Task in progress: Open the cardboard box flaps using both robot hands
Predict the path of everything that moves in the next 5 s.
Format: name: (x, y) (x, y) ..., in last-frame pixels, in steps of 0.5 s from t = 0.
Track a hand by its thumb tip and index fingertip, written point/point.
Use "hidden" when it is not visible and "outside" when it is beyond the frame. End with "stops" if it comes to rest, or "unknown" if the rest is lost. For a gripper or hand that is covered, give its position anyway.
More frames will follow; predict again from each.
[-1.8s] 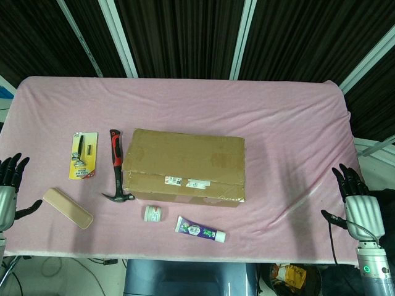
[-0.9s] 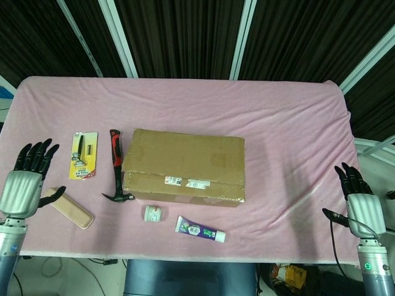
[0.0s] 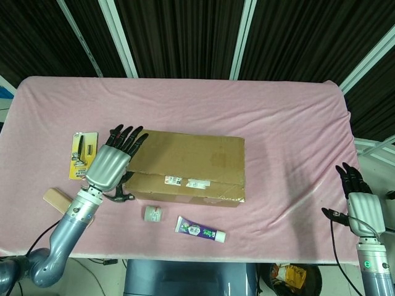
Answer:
left robot hand: (133, 172)/(147, 134) (144, 136)/(159, 101) (146, 106)/(160, 70) (144, 104)/(157, 64) (95, 141)/(96, 99) (53, 172)/(44, 130) (43, 181)/(28, 140) (42, 179)/(26, 138) stops
right robot hand: (322, 209)/(336, 166) (323, 209)/(337, 166) (323, 208)/(339, 165) (324, 207)/(341, 165) (321, 199)/(339, 155) (302, 168)/(308, 134) (263, 141)/(256, 121) (226, 138)/(218, 122) (218, 142)/(211, 127) (214, 146)/(207, 130) (209, 146)/(202, 129)

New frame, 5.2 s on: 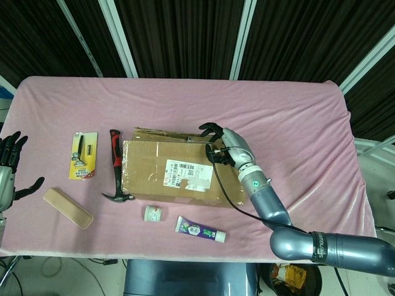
left robot hand: (43, 178)/(27, 137) (44, 179)/(29, 138) (46, 179)/(31, 139) (46, 179)/(32, 139) (46, 179)/(32, 139) (53, 179)/(43, 138) (75, 177)/(79, 139) (124, 175)/(145, 151) (174, 180)/(196, 170) (185, 184)/(205, 176) (176, 183)/(191, 174)
right robot hand: (207, 145)/(199, 128) (203, 158)/(193, 137) (200, 172)/(187, 148) (196, 187)/(180, 162) (193, 202)/(174, 175) (233, 193)/(224, 158) (304, 180)/(320, 133) (340, 189)/(361, 148) (337, 186)/(361, 148) (339, 184)/(363, 147) (340, 183)/(364, 147)

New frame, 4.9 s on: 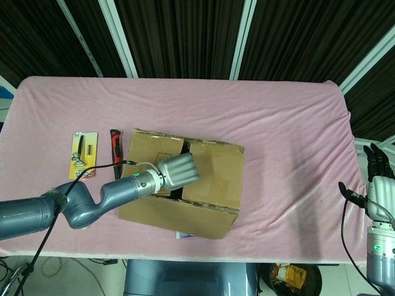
left robot hand: (179, 185)/(194, 176) (165, 175)/(181, 162) (146, 166)/(165, 149) (107, 162)/(126, 141) (69, 165)/(86, 145) (35, 176)/(52, 155) (36, 178)/(35, 133) (30, 195)/(15, 155) (34, 196)/(17, 155) (36, 196)/(19, 155) (37, 196)/(20, 155)
right robot hand: (340, 183)/(364, 147) (339, 183)/(362, 147) (338, 183)/(360, 147) (337, 184)/(357, 148) (335, 184)/(356, 149) (335, 184)/(355, 149) (329, 184)/(344, 147) (297, 175)/(296, 136) (214, 176)/(191, 151) (168, 189)/(148, 170) (173, 190)/(160, 176)

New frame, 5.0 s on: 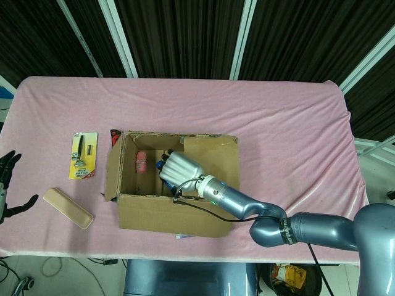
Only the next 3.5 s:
right robot hand: (173, 190)/(160, 176) (186, 193)/(173, 175) (191, 192)/(181, 170) (217, 183)/(203, 153) (231, 180)/(215, 148) (248, 186)/(230, 149) (280, 188)/(268, 146) (300, 190)/(290, 144)

